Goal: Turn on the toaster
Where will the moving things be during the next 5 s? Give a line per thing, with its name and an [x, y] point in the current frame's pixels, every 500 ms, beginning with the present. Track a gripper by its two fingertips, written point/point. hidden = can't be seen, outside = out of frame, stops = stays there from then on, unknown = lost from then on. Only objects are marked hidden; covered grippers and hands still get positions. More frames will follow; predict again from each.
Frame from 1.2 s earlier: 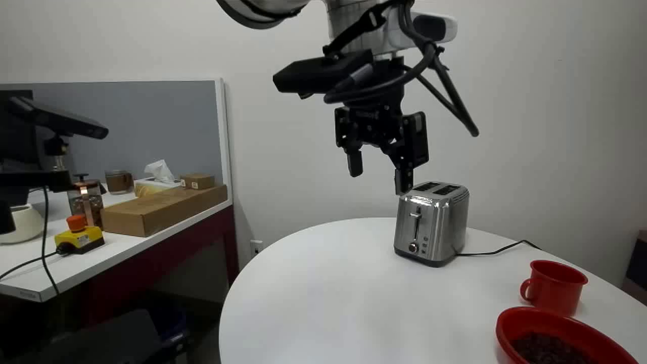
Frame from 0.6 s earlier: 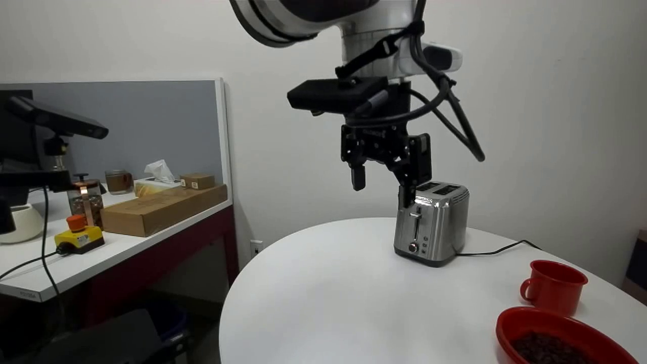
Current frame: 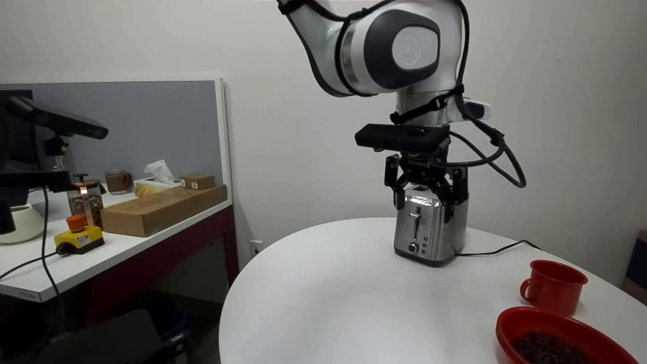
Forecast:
toaster lever: [414, 214] [414, 214] [414, 214] [414, 218] [414, 223] [413, 231] [412, 238] stops
gripper: [444, 225]/[402, 211] [441, 219]/[420, 213] [424, 212]/[424, 212] [418, 212]/[417, 212] [418, 219]/[417, 219] [416, 234]/[415, 234] [416, 236]/[415, 236] [423, 236]/[404, 232] [429, 228]/[393, 217] [441, 208]/[397, 200] [430, 191]/[381, 185]

